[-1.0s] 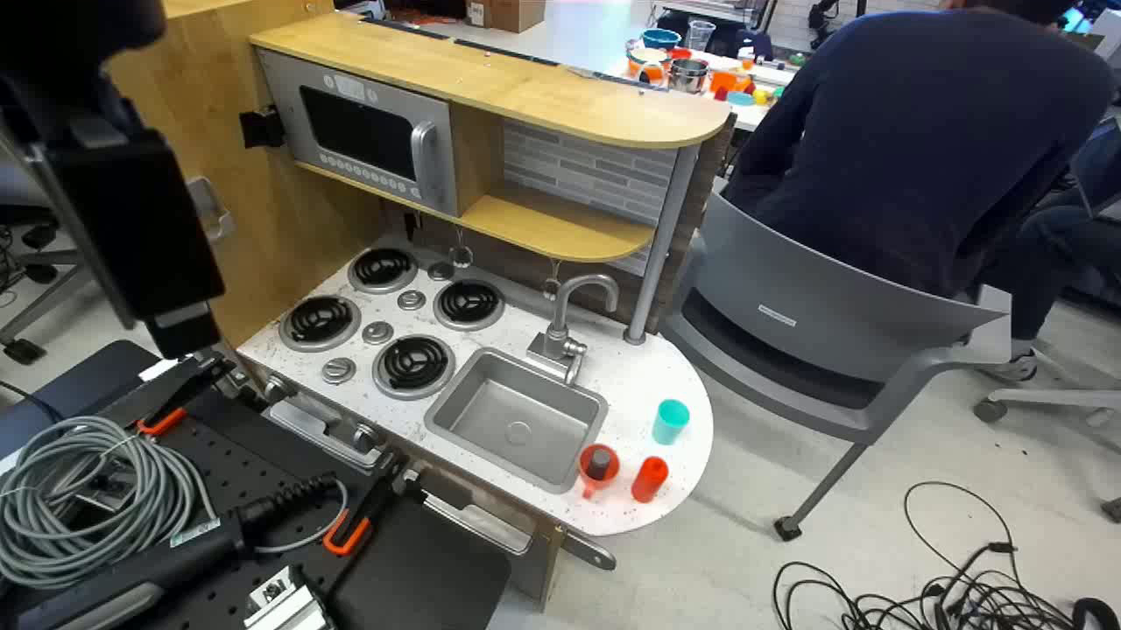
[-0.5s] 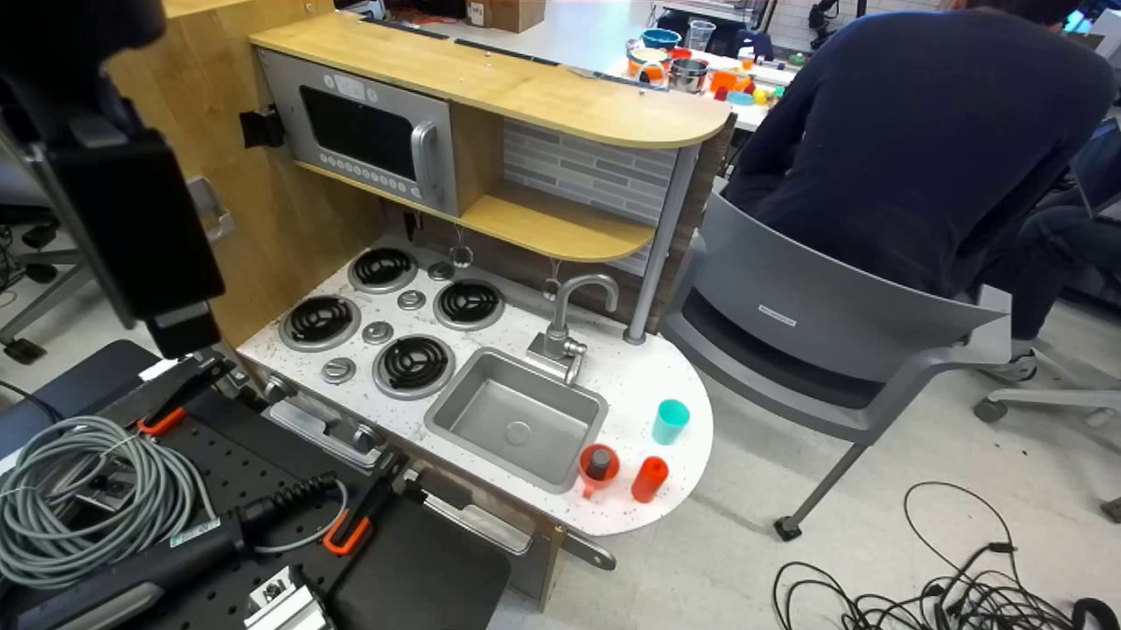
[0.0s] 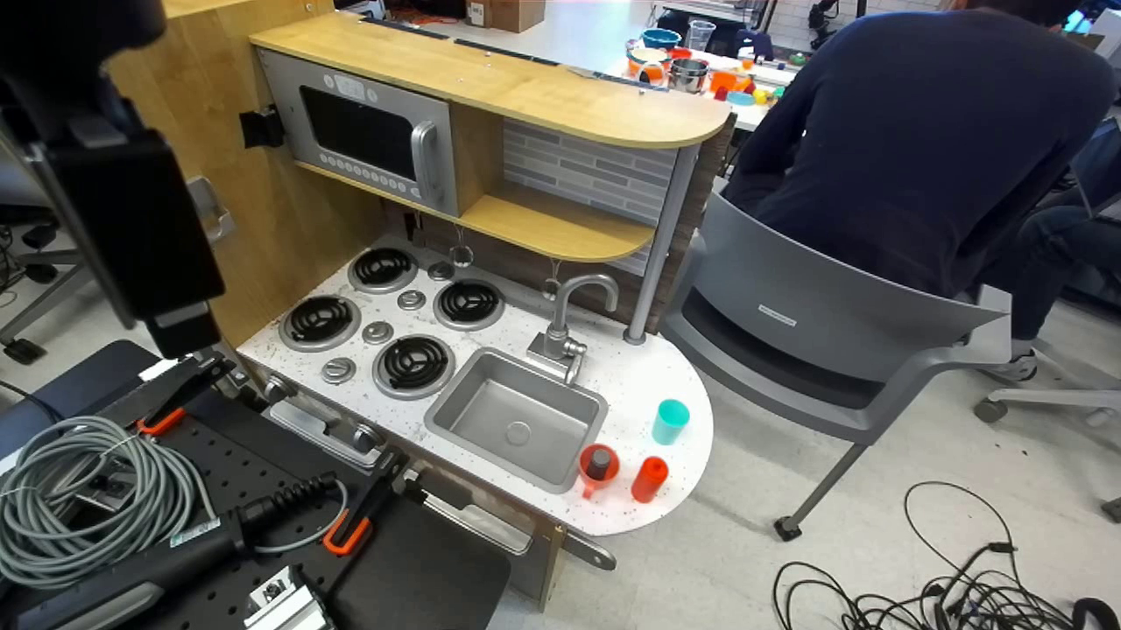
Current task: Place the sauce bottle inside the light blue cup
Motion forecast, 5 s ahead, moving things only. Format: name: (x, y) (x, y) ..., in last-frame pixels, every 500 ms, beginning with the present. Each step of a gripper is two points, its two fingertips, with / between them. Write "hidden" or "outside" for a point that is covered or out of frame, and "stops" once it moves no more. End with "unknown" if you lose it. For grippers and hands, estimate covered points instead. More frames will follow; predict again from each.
gripper: (194, 347)/(127, 249) (194, 347)/(127, 249) (194, 348)/(127, 250) (247, 316)/(159, 233) (464, 340)/(351, 272) (591, 366)/(481, 320) (680, 412)/(580, 369) (731, 464)/(638, 421) (759, 496)/(672, 457) (743, 509)/(664, 470) (727, 504)/(656, 466)

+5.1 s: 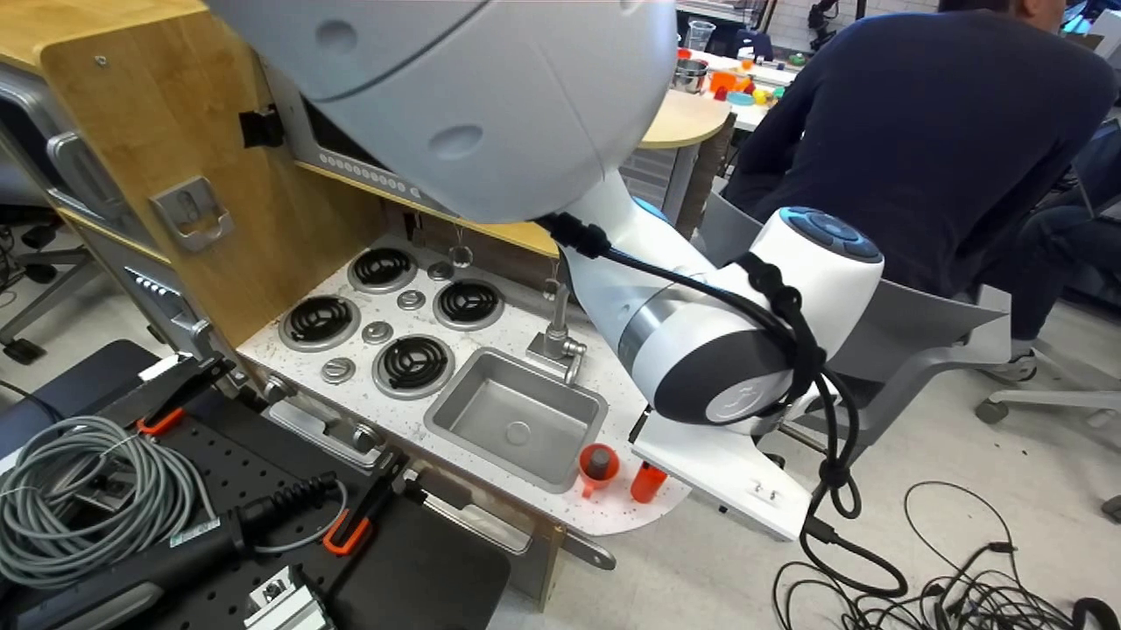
red sauce bottle: (650, 478) (650, 478) (650, 478) (655, 477) (672, 456) (683, 390) (682, 359) (683, 375) (681, 392) (678, 406) (675, 410)
gripper: (723, 504)/(653, 466) (701, 509)/(635, 472) (699, 505)/(635, 472) (678, 496)/(641, 479) (687, 474)/(661, 463) (698, 387)/(670, 375) (692, 371)/(665, 359) (693, 384)/(669, 372) (690, 409)/(667, 394) (691, 409)/(669, 394) (704, 416)/(658, 385)

